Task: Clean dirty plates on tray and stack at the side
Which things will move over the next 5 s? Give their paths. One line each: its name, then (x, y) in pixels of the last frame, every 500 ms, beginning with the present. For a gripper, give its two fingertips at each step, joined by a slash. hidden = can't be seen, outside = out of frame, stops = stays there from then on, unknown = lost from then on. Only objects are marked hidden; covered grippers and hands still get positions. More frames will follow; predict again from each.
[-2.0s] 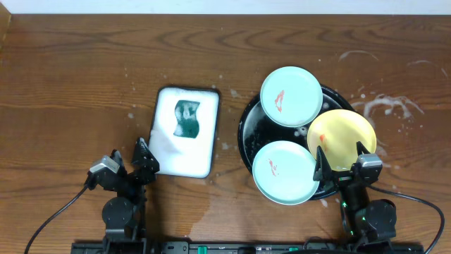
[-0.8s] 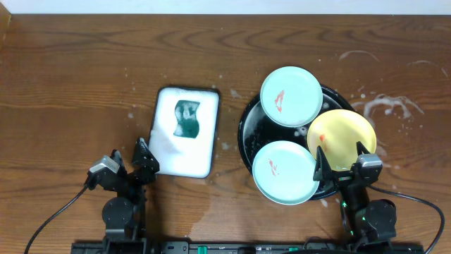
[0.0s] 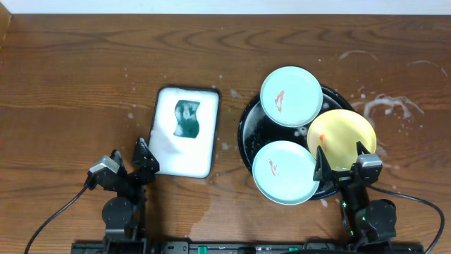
green and yellow sponge: (187, 119) (187, 119) (187, 119) (187, 119) (187, 119) (187, 120) (187, 121) (187, 125) (186, 128) (185, 131) (184, 132)
robot's left gripper: (117, 150)/(142, 141) (117, 150)/(142, 141) (139, 145)/(163, 143) (134, 127)/(165, 119) (164, 125)/(190, 119) (178, 109)/(196, 111) (187, 114)/(188, 114) (177, 113)/(195, 114) (188, 131)/(190, 131) (177, 117)/(197, 118) (184, 117)/(186, 117)
robot's right gripper: (319, 148)/(355, 144) (319, 147)/(355, 144) (313, 148)/(347, 139) (306, 122)/(343, 112) (279, 115)/(306, 108) (279, 123)/(302, 119) stops

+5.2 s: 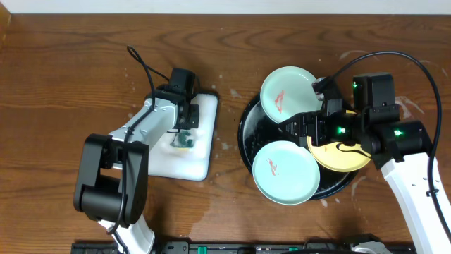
green and yellow sponge: (184, 132) (184, 132) (184, 132) (184, 128) (191, 126) (207, 132) (230, 134) (266, 144) (276, 145) (275, 139) (278, 133)
mint green plate: (286, 173) (286, 173) (286, 173) (286, 173) (285, 172) (283, 167) (280, 150) (282, 150) (281, 147) (282, 144) (283, 141)
mint green plate: (291, 97) (291, 97) (291, 97) (291, 97) (291, 97) (292, 96) (296, 91) (297, 91) (302, 90) (309, 89) (314, 89)
yellow plate: (342, 140) (342, 140) (342, 140) (342, 140) (342, 140) (342, 140) (345, 135) (345, 134) (346, 137) (348, 141) (351, 142)
robot's left gripper: (183, 117)/(186, 117) (172, 116)/(193, 118) (184, 131)/(186, 131) (182, 125)/(183, 125) (192, 130)/(194, 130) (205, 135)/(207, 135) (232, 133)/(234, 133) (276, 152)/(278, 152) (282, 154)/(283, 154) (259, 137)/(260, 137) (267, 132)/(269, 132)
robot's right gripper: (280, 127)/(303, 123) (281, 126)/(304, 122) (283, 126)/(304, 122) (295, 135)/(311, 134) (311, 168)/(327, 171) (309, 169)/(309, 169) (312, 153)/(312, 153) stops

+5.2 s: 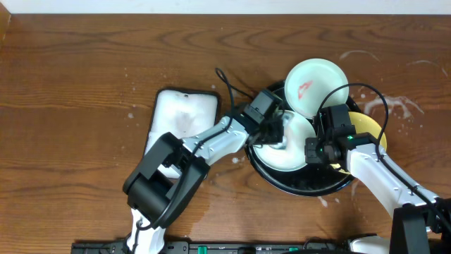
green and yellow sponge: (279, 131) (281, 135) (283, 138) (283, 139) (264, 131) (271, 130) (276, 127) (277, 124) (269, 122) (258, 134) (256, 133)
mint green plate: (284, 140) (284, 143) (283, 145) (283, 144) (276, 139) (275, 138) stops
mint green plate: (316, 89) (308, 87) (299, 86) (299, 86) (301, 84) (301, 83) (302, 83) (304, 83) (304, 83) (300, 83) (299, 83)
yellow plate: (352, 143) (351, 135) (349, 127) (348, 128) (344, 131) stops
round black tray: (305, 138) (303, 137) (302, 136) (301, 136) (296, 133) (295, 132) stops
robot's left gripper: (279, 136)/(281, 136) (280, 146)/(282, 146) (284, 142)/(286, 142) (283, 146)/(285, 146) (253, 132)/(255, 132) (280, 143)/(282, 143) (268, 123)/(269, 123) (275, 126)/(276, 126) (266, 123)/(268, 123) (253, 137)/(255, 137) (277, 142)/(279, 142)
robot's right gripper: (313, 152)/(313, 152) (315, 150)/(315, 150) (311, 145)/(311, 145) (310, 145)/(310, 145) (303, 143)/(303, 143) stops

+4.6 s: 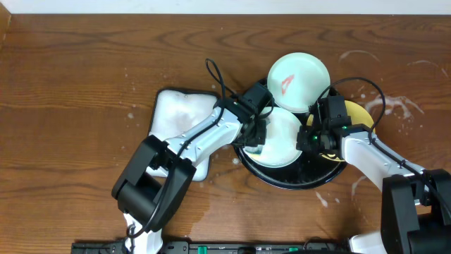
green and yellow sponge: (256, 138) (256, 132) (256, 127) (268, 122) (270, 120) (257, 120) (233, 121) (193, 123) (176, 137) stops
mint green plate: (273, 137) (272, 137) (271, 136) (271, 136) (271, 135) (271, 135) (272, 137) (276, 142) (284, 136) (288, 126) (283, 124)
robot's left gripper: (255, 140)/(257, 140) (279, 142)/(281, 142) (254, 129)/(255, 128) (270, 121)/(272, 121) (280, 121)/(282, 122) (252, 118)/(254, 118) (245, 116)/(247, 117) (198, 124)/(200, 124) (164, 123)/(183, 119) (160, 124)/(187, 119) (160, 125)/(187, 119)
robot's right gripper: (301, 143)/(301, 143) (301, 143)/(301, 143) (300, 143)/(300, 143) (299, 143)/(299, 143) (299, 143)/(299, 143) (299, 143)/(299, 143) (299, 142)/(299, 142) (301, 145)/(301, 145) (316, 130)/(316, 130) (318, 113)/(318, 113) (305, 116)/(305, 116)

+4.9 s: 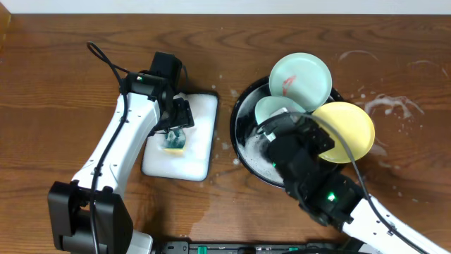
mint green plate: (283, 123) (283, 124) (290, 124) (291, 124) (291, 124) (293, 124) (294, 123) (291, 123) (298, 116) (372, 105) (412, 112)
robot's right gripper: (307, 115)/(307, 115) (303, 117)/(303, 117) (307, 117)/(307, 117) (307, 117)/(307, 117) (308, 117)/(308, 117) (310, 116)/(310, 116) (310, 116)/(310, 116) (310, 116)/(310, 116) (324, 118)/(324, 118) (415, 128)/(415, 128) (434, 139)/(434, 139)

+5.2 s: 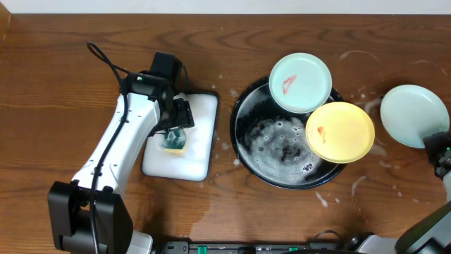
mint green plate: (414, 116) (402, 121) stops
yellow plate: (340, 133) (340, 133) (341, 133) (337, 133) (315, 138) (294, 147) stops
robot's left gripper: (160, 125)/(187, 120) (160, 125)/(187, 120) (160, 125)/(187, 120) (160, 125)/(187, 120) (160, 125)/(187, 120) (160, 125)/(187, 120) (160, 125)/(187, 120) (160, 125)/(187, 120) (160, 127)/(187, 122) (163, 130)/(178, 129) (166, 127)/(180, 126)
robot's right gripper: (436, 143)/(436, 143) (414, 122)/(423, 135) (380, 131)/(395, 139) (373, 139)/(373, 139) (342, 145)/(342, 145) (318, 153)/(329, 155) (327, 137)/(342, 139) (322, 146)/(322, 146) (321, 149)/(321, 149) stops

